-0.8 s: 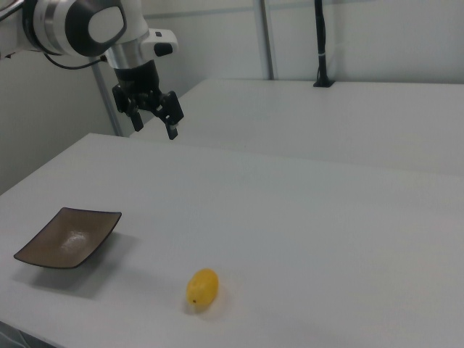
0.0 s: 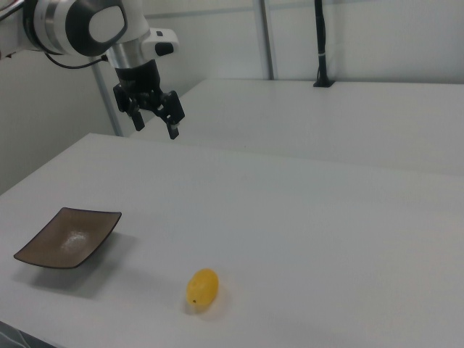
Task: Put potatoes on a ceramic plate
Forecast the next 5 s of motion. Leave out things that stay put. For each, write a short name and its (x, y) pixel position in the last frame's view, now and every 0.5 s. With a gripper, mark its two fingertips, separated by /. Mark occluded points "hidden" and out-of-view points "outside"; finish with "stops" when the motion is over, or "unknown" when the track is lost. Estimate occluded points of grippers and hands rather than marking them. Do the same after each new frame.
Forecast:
yellow potato: (202, 288) (202, 288) (202, 288) (202, 288) (202, 288) (202, 288) (202, 288) (202, 288) (202, 288) (202, 288) (204, 278)
gripper: (174, 137)/(143, 130) (172, 139)/(141, 132) (172, 142)/(141, 135) (158, 156)/(126, 149) (134, 183)/(100, 175) (142, 222)/(106, 216) (173, 245)/(136, 240) (195, 263)/(159, 258) (217, 282)/(182, 277) (223, 295)/(187, 293) (218, 300)/(195, 298)

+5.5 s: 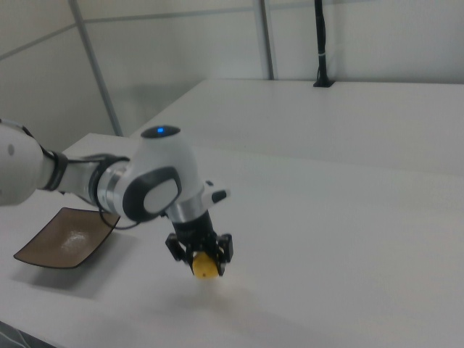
yellow potato: (207, 261) (185, 197) (153, 177) (115, 186) (77, 195) (66, 214) (70, 237) (69, 239) stops
gripper: (221, 276)/(198, 275) (210, 208)/(185, 208) (163, 166)/(140, 166) (99, 168)/(78, 168) (73, 194)/(55, 192) (75, 227)/(58, 224) (79, 241)/(60, 237) (83, 232)/(58, 227) (101, 184)/(78, 178) (125, 147)/(105, 138) (149, 146)/(123, 138)

